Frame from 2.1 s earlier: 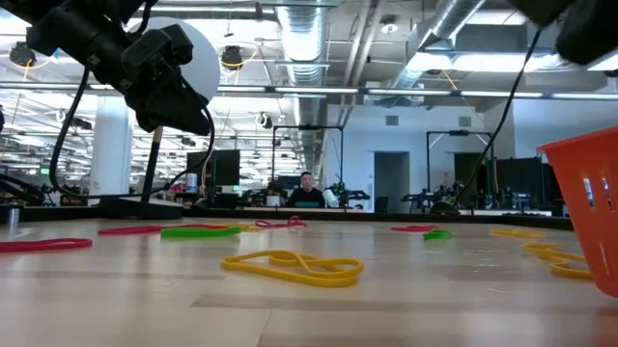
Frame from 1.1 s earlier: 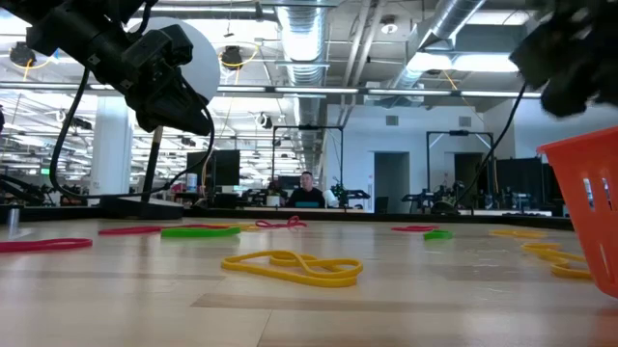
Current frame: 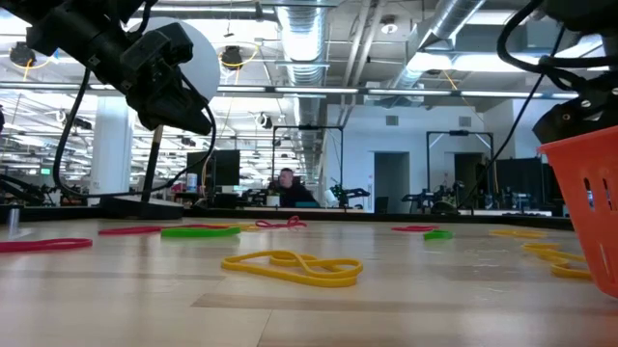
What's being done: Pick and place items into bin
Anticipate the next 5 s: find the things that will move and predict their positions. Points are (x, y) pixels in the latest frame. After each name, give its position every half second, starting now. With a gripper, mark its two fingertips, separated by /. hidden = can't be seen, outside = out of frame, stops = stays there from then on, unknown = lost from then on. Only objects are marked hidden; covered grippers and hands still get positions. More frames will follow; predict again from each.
robot's left gripper: (210, 130)/(211, 127) (210, 129)/(211, 126) (210, 129)/(211, 126) (211, 129)/(211, 126) (210, 129)/(211, 126) (210, 129)/(211, 126) (205, 125)/(204, 120) (218, 115)/(216, 112) (243, 180)/(243, 178) (260, 221)/(260, 222) (250, 225)/(251, 225)
robot's right gripper: outside outside outside outside outside outside outside outside (504, 66)/(495, 73) (463, 119)/(459, 124) (465, 123)/(461, 128)

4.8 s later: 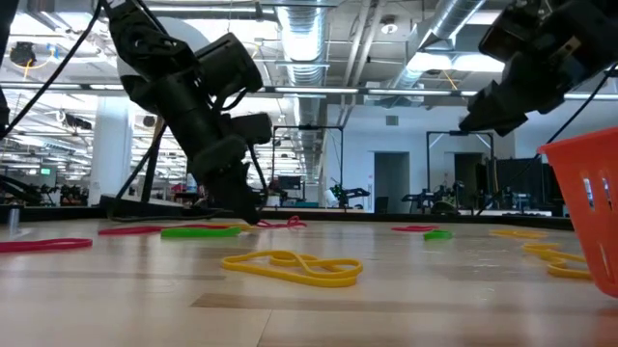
yellow rubber band: (235, 227) (235, 227) (235, 227) (235, 227) (263, 207) (299, 181) hidden hidden hidden hidden hidden
robot's left gripper: (255, 222)/(256, 222) (248, 227)/(250, 227) (249, 227)/(250, 227) (246, 229)/(248, 229) (249, 225)/(249, 225) outside outside outside outside outside (444, 36)/(440, 27)
robot's right gripper: (465, 123)/(461, 127) (466, 124)/(461, 128) (472, 111)/(466, 116) (471, 107)/(465, 113) (471, 107)/(465, 113) (468, 108)/(463, 114) (463, 98)/(458, 104) (463, 114)/(457, 119) (460, 119)/(454, 124) (453, 104)/(447, 110) (433, 77)/(430, 85)

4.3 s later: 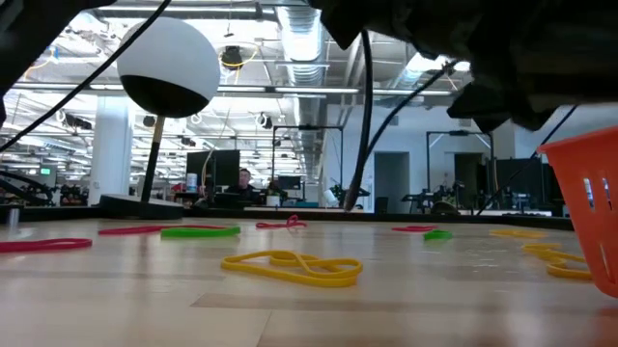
yellow rubber band: (518, 233) (518, 233) (518, 233) (518, 233) (518, 233) (518, 233) (504, 195) (486, 147) hidden hidden hidden
robot's left gripper: outside (530, 40)/(530, 26) (360, 51)/(358, 45) (303, 130)/(302, 127) (289, 167)/(291, 165) (298, 158)/(299, 157) (298, 158)/(298, 157) (298, 158)/(299, 157) (301, 154)/(301, 152) (302, 153)/(302, 149) (295, 159)/(295, 155)
robot's right gripper: (454, 106)/(449, 112) (444, 87)/(439, 94) (461, 91)/(458, 98) (476, 77)/(474, 84) (507, 174)/(508, 176) (510, 216)/(514, 216) (514, 239)/(518, 236) (473, 173)/(473, 174) outside outside outside

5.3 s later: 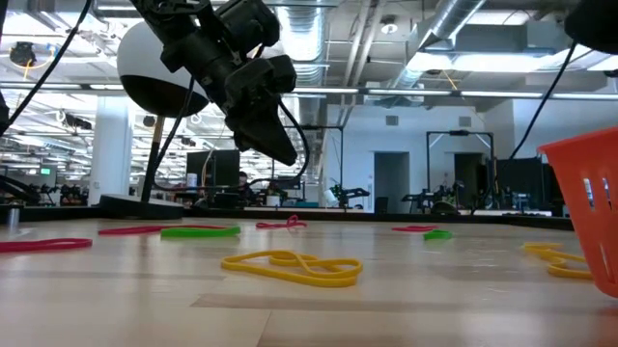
yellow rubber band: (294, 268) (294, 268) (294, 268) (294, 268) (321, 258) (331, 266) (467, 30) (593, 13) hidden hidden hidden
robot's left gripper: (293, 160)/(294, 156) (291, 162)/(292, 158) (276, 138)/(266, 132) (286, 164)/(269, 162) (350, 260)/(335, 272) (331, 274)/(329, 274) outside outside outside outside outside
robot's right gripper: outside outside outside/(578, 71) (514, 98)/(490, 113) (539, 114)/(514, 129) (574, 109)/(541, 127) outside outside outside outside (562, 158)/(554, 163)

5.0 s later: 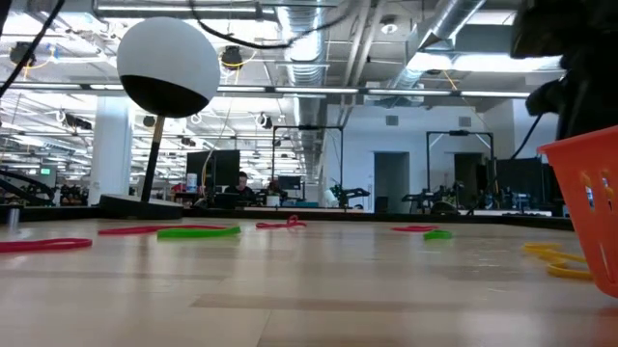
robot's left gripper: outside outside outside outside outside outside outside outside outside outside (156, 44)/(158, 42)
robot's right gripper: (567, 156)/(557, 162) (566, 214)/(548, 215) (572, 254)/(549, 247) (528, 243)/(510, 238) (531, 255)/(528, 254) outside outside outside outside outside/(497, 18) (423, 128)/(416, 130)

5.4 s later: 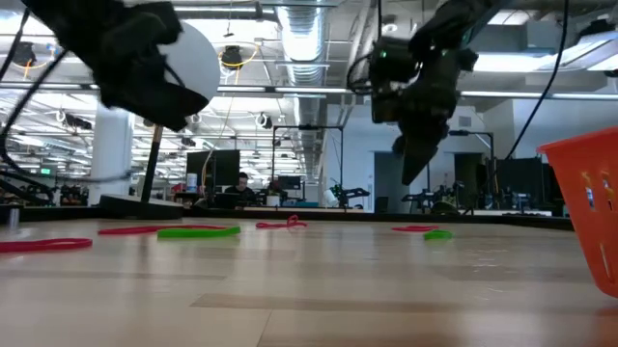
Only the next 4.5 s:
red rubber band: (414, 228) (414, 228) (415, 228) (417, 227) (446, 186) hidden hidden hidden hidden hidden
robot's left gripper: (185, 128)/(188, 126) (236, 153)/(242, 150) (262, 201)/(269, 199) (264, 201)/(271, 199) (265, 201)/(271, 200) (264, 200)/(270, 200) (264, 202)/(270, 202) (269, 199)/(275, 198) stops
robot's right gripper: (406, 178)/(405, 182) (400, 221)/(399, 221) (403, 226)/(403, 225) (403, 228)/(403, 228) (433, 145)/(433, 145) outside outside outside outside outside

